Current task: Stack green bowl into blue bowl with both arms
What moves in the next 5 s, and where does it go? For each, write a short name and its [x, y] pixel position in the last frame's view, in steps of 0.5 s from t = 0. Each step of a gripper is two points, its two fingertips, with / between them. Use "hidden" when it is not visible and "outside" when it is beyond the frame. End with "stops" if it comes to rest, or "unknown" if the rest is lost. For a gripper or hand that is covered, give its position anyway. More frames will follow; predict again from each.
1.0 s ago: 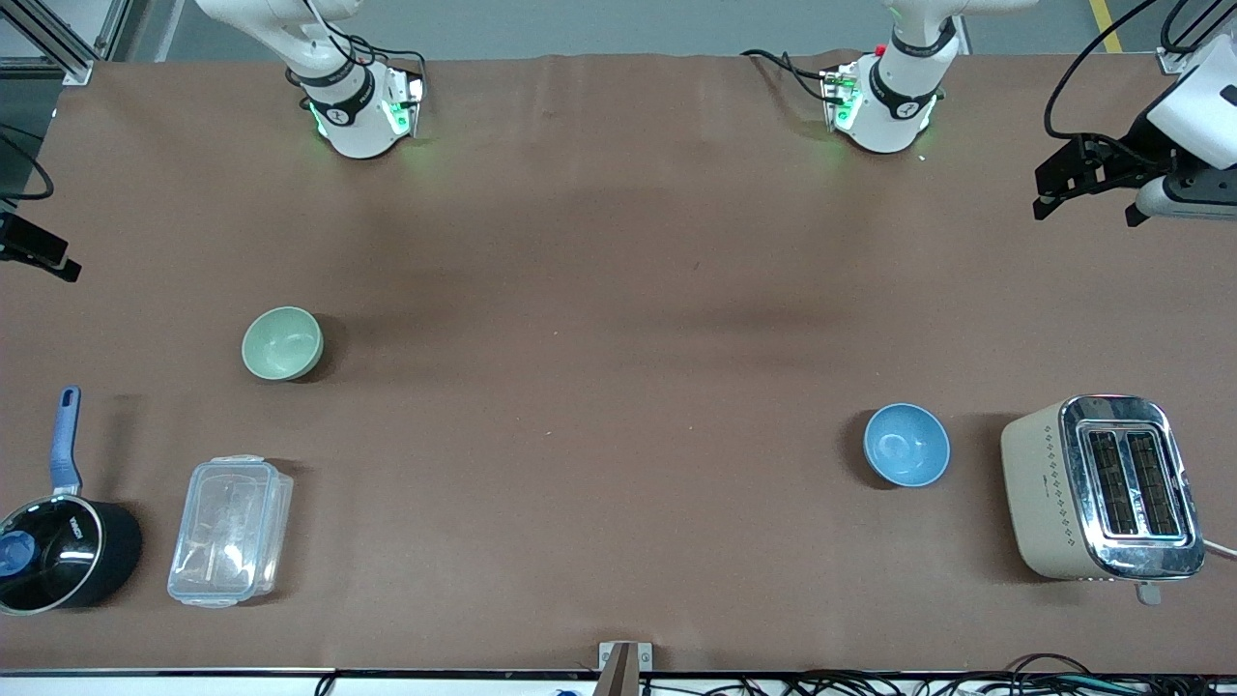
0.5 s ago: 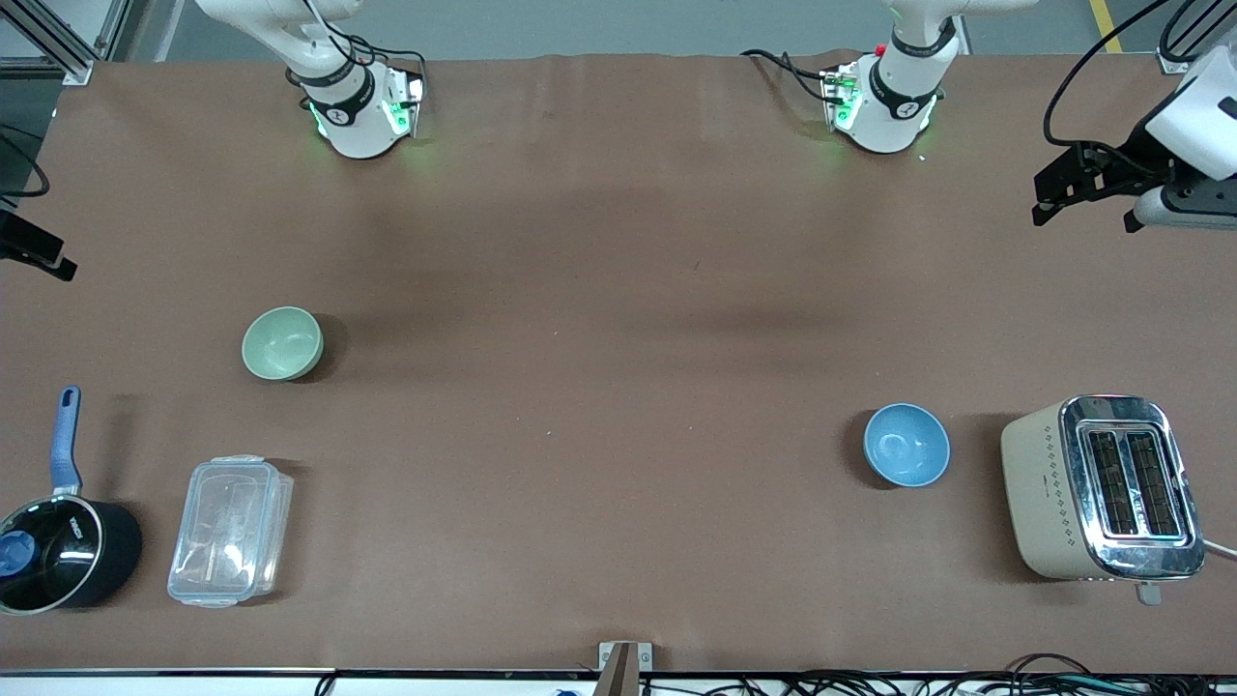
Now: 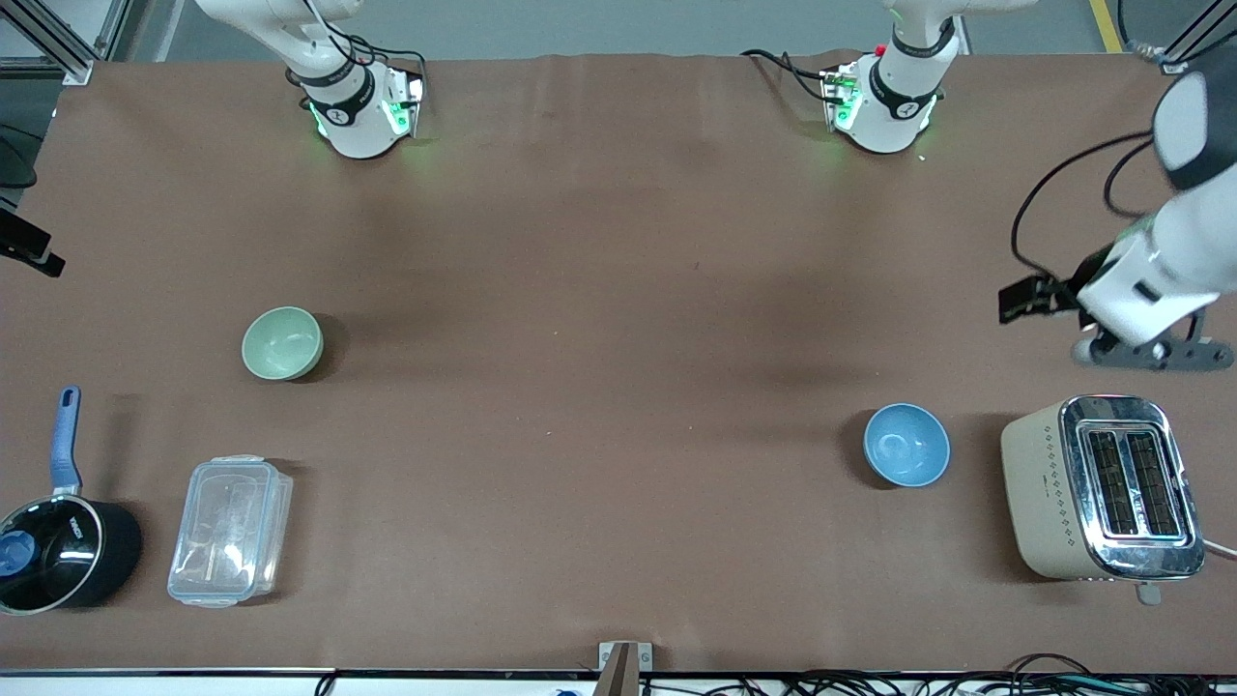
green bowl: [282, 344] [282, 344] [282, 344] [282, 344] [282, 344] [280, 345] [271, 348] [262, 352] [307, 356] [418, 362] [529, 367]
blue bowl: [906, 445] [906, 445] [906, 445] [906, 441] [875, 430] [778, 408] [702, 390] [626, 373] [584, 363] stops
robot's left gripper: [1004, 318]/[1077, 322] [957, 401]/[1018, 404] [931, 426]/[975, 428] [934, 433]/[945, 434] [919, 435]/[922, 435] [802, 396]/[804, 396] [695, 360]/[698, 359] [622, 352]/[624, 351] [614, 370]/[634, 363] [729, 421]/[782, 399] [925, 376]/[992, 360]
robot's right gripper: outside/[58, 270] [35, 298]/[106, 302] [109, 333]/[170, 334] [168, 345]/[221, 346] [206, 343]/[253, 345] [240, 341]/[259, 342] [254, 343]/[255, 343] [241, 346]/[243, 346] [241, 358]/[243, 358] [391, 359]/[392, 360] [522, 359]/[524, 359]

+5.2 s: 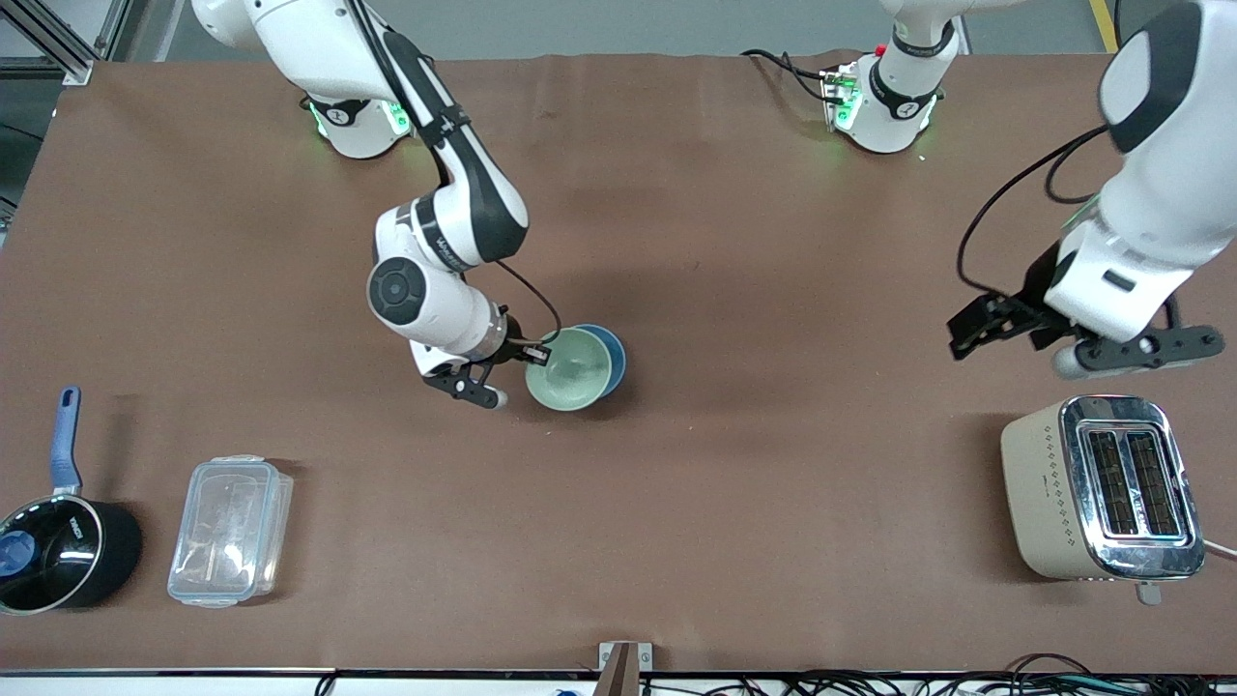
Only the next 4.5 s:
green bowl: [568, 369] [593, 350] [588, 350] [587, 355] stops
robot's left gripper: [959, 351]/[1033, 342] [1043, 274]/[1124, 270] [1028, 266]/[1109, 264] [1025, 265]/[1106, 265] [1033, 253]/[1116, 256] stops
robot's right gripper: [534, 356]/[536, 357] [558, 339]/[560, 340] [552, 339]/[554, 340] [548, 339]/[555, 341] [514, 350]/[548, 360] [356, 376]/[407, 393] [193, 367]/[254, 386] [61, 330]/[126, 346] outside/[51, 300] outside/[54, 259]

